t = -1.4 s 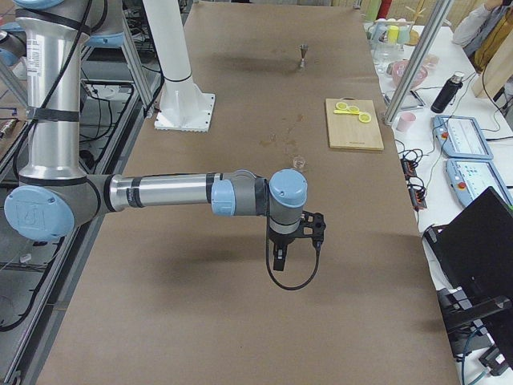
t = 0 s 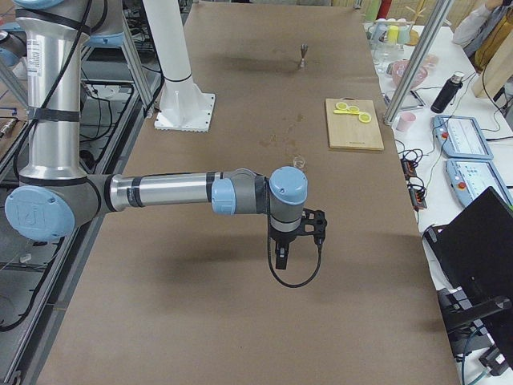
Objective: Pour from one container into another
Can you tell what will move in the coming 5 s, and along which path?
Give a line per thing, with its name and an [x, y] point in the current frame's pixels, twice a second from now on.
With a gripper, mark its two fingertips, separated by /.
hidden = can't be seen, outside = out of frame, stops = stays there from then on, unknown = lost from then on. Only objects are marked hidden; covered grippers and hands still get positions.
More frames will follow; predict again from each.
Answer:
robot's right gripper: [282, 238]/[280, 265] [284, 234]/[283, 261] [285, 233]/[285, 260] [285, 234]/[287, 261] [290, 230]/[292, 257] [303, 216]/[307, 241] [312, 194]/[324, 216] [313, 182]/[329, 202] [315, 173]/[333, 189] [311, 173]/[331, 186] [301, 165]/[323, 175]

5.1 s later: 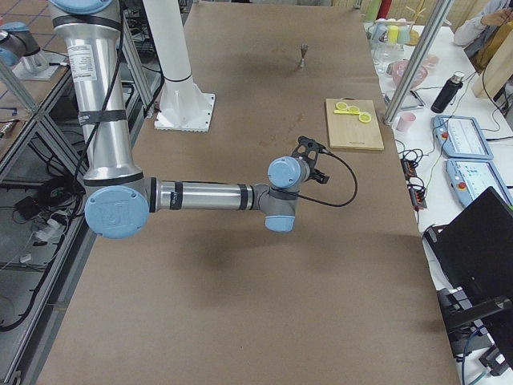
robot's left gripper: outside outside [304, 10]/[312, 12] [286, 23]/[292, 25] [280, 26]/[284, 29] [278, 33]/[281, 37] [278, 39]/[280, 45] [278, 47]/[280, 54] [279, 49]/[282, 57] [284, 52]/[288, 59] [289, 53]/[293, 60]
robot's right gripper: [298, 163]/[319, 173] [286, 162]/[307, 171] [294, 167]/[314, 175] [290, 166]/[311, 174] [287, 166]/[309, 173] [289, 166]/[311, 171] [288, 168]/[310, 172] [284, 169]/[305, 174] [287, 169]/[308, 173] [286, 167]/[306, 171] [284, 166]/[304, 170]

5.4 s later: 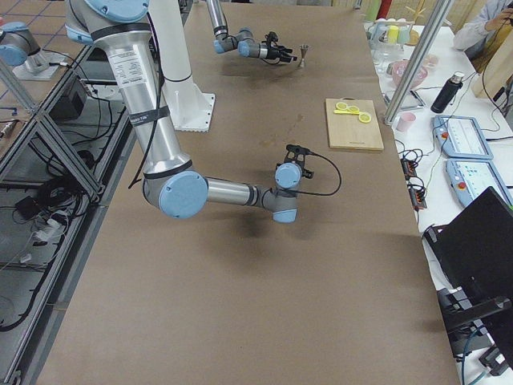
robot's left gripper: [292, 52]/[296, 59] [293, 51]/[298, 58] [293, 50]/[298, 59] [294, 49]/[298, 58] [295, 49]/[299, 56] [295, 48]/[299, 55] [294, 49]/[299, 58] [296, 48]/[301, 58] [301, 50]/[306, 59] [304, 51]/[309, 58] [307, 53]/[309, 55]
robot's right gripper: [286, 167]/[306, 172] [290, 164]/[309, 170] [290, 163]/[309, 169] [291, 163]/[309, 169] [292, 163]/[310, 170] [294, 163]/[310, 170] [294, 162]/[309, 168] [296, 162]/[308, 167] [297, 162]/[307, 166] [299, 159]/[309, 164] [304, 153]/[314, 157]

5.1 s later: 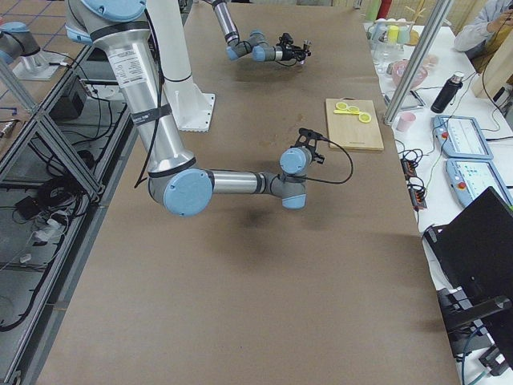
steel jigger: [305, 53] [313, 54] [321, 55] [325, 59] [324, 65] [319, 73] [314, 79] hidden hidden hidden hidden
robot's left gripper: [308, 52]/[310, 55] [315, 47]/[316, 49] [327, 55]/[327, 57] [332, 63]/[331, 65] [330, 70]/[328, 73] [327, 78]/[325, 80] [317, 88]/[314, 91] [309, 92]/[306, 94] [293, 95]/[290, 97] stops
robot's right gripper: [306, 152]/[316, 155] [308, 143]/[320, 145] [305, 126]/[316, 128] [303, 117]/[315, 117] [298, 115]/[310, 114] [295, 114]/[307, 113] stops

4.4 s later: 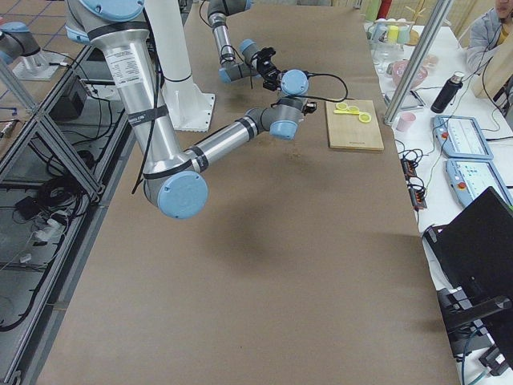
small clear glass cup: [299, 116] [300, 113] [302, 109] [303, 105] [298, 98] [294, 92] [291, 90] [288, 89] [286, 87] stops
robot's right gripper: [293, 114]/[304, 114] [293, 113]/[304, 112] [294, 108]/[305, 109] [298, 103]/[310, 104] [295, 95]/[306, 96] [290, 93]/[301, 94] [287, 93]/[298, 94] [283, 91]/[294, 92] [281, 88]/[292, 90] stops

